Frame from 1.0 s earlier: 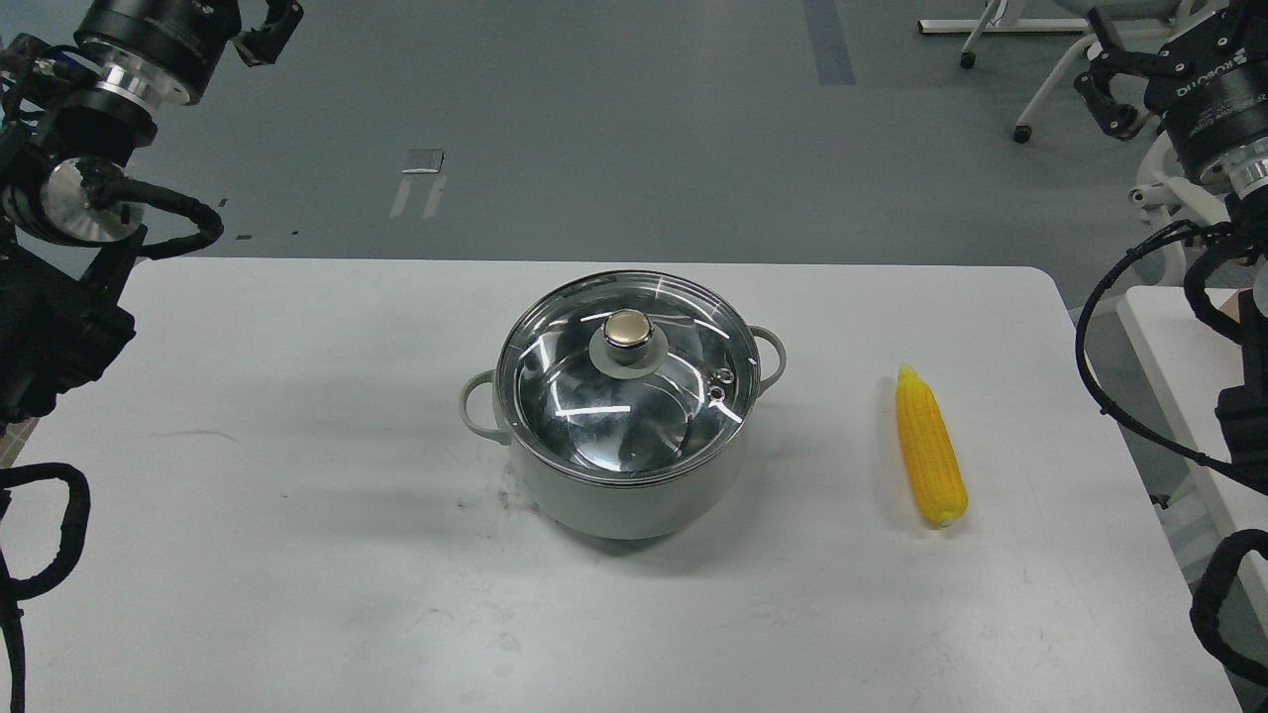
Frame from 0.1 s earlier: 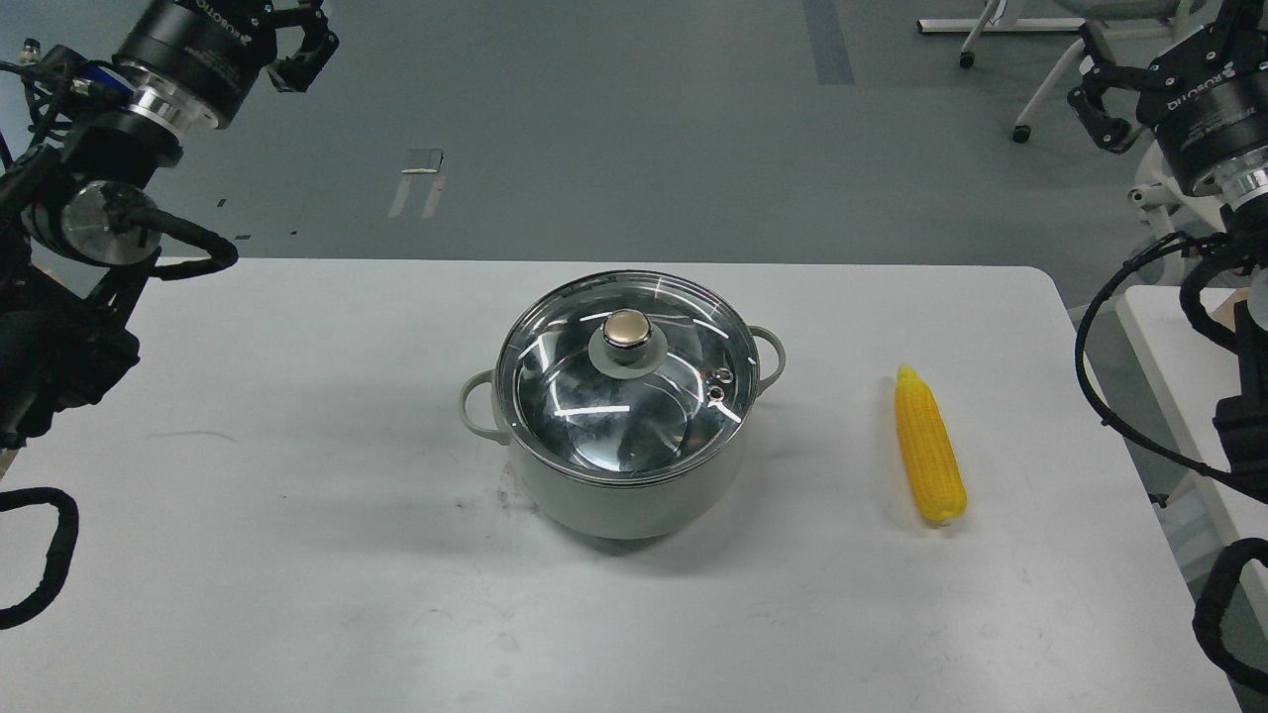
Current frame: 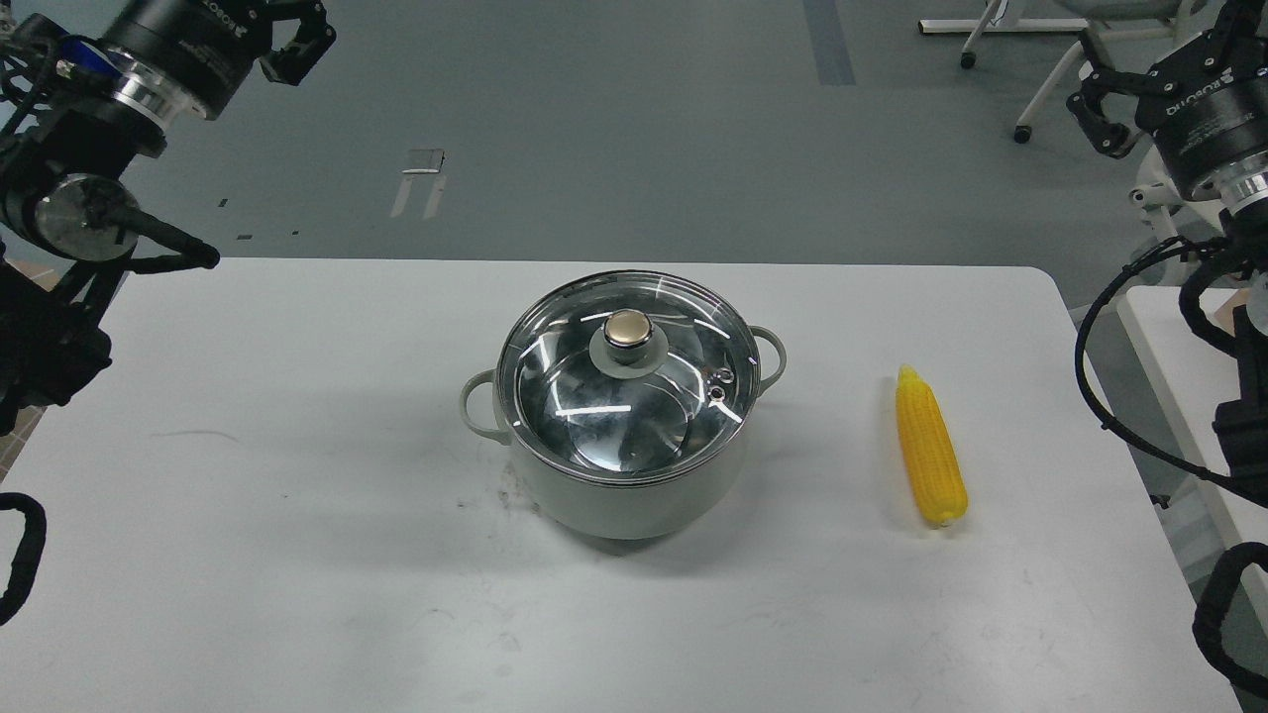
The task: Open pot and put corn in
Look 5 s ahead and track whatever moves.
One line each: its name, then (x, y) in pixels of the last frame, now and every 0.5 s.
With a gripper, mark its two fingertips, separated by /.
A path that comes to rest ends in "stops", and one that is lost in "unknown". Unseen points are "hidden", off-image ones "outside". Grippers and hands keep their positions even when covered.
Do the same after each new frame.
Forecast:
glass pot lid: (628, 374) (628, 374) (628, 374) (628, 374) (628, 371) (628, 364) (488, 298) (273, 378) (245, 427) (252, 437) (254, 438)
robot's left gripper: outside (557, 45)/(516, 62) (667, 283)/(621, 230) (678, 358)/(639, 305) (660, 344)/(634, 312) (652, 332)/(638, 315) (498, 252)/(482, 235) (267, 336)/(248, 328) (256, 380)/(234, 375) (274, 388)/(210, 373) (273, 86)/(237, 120)
robot's right gripper: outside/(1088, 28) outside/(1091, 48) outside/(1116, 42) outside/(1113, 46) outside/(1111, 47) outside/(1109, 48) outside/(1111, 62) outside/(1104, 69) outside/(1103, 70) outside/(1098, 81) (1124, 64)/(1076, 156)

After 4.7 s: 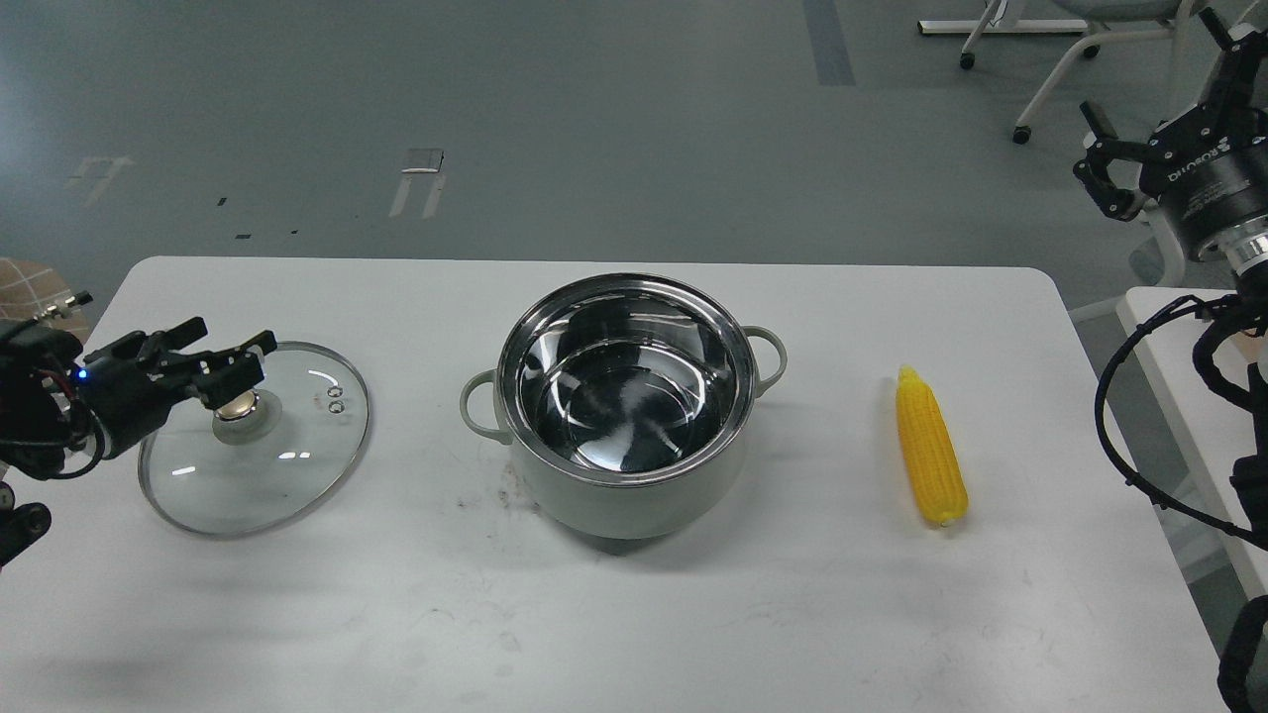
yellow corn cob: (931, 448) (931, 448) (931, 448) (931, 448) (941, 449) (858, 415) (751, 372) (663, 354) (635, 405) (614, 414) (614, 414)
robot's left gripper: (270, 337)/(206, 327) outside/(308, 12) outside outside outside outside outside outside outside outside outside
robot's right gripper: (1194, 18)/(1087, 103) (1066, 136)/(1078, 207) (967, 362)/(1034, 381) (914, 424)/(973, 435) (923, 432)/(926, 432) (941, 291)/(941, 291) (679, 267)/(679, 267) (629, 340)/(667, 324) (604, 359)/(672, 331) (718, 54)/(773, 96) outside

